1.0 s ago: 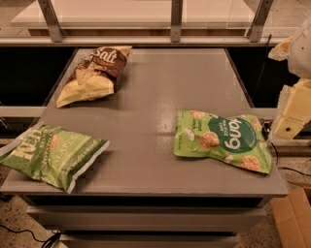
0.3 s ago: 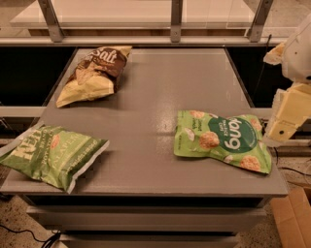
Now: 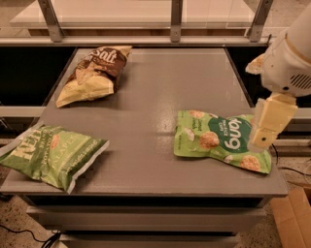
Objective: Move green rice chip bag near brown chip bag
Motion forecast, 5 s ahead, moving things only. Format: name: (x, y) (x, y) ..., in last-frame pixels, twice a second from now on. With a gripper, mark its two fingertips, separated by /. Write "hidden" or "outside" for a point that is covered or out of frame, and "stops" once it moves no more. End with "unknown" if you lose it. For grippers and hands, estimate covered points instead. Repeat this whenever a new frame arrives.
green rice chip bag: (222, 139) (222, 139) (222, 139) (222, 139) (222, 137) (224, 133) (225, 119) (220, 102) (202, 87) (189, 75) (179, 67)
robot gripper: (255, 148)/(247, 70) (236, 156)/(227, 84) (228, 159)/(217, 101) (223, 157)/(213, 116) (223, 153)/(215, 119) (224, 149)/(216, 116) (228, 134)/(220, 102) (223, 117)/(215, 86) (206, 101)/(197, 71) (194, 89)/(184, 59) (185, 81)/(175, 51)

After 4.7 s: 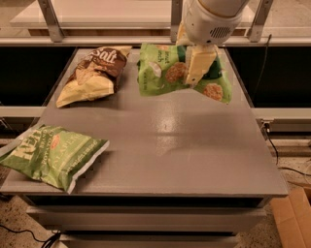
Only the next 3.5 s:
green rice chip bag: (184, 71) (177, 65) (170, 58) (161, 54) (152, 57) (145, 60) (142, 62) (141, 59)
robot gripper: (190, 85)/(180, 55) (182, 78)/(173, 49) (174, 71)/(165, 44) (165, 66)/(156, 41) (156, 68)/(148, 44) (149, 70)/(141, 47) (146, 71)/(138, 49) (144, 68)/(137, 46)

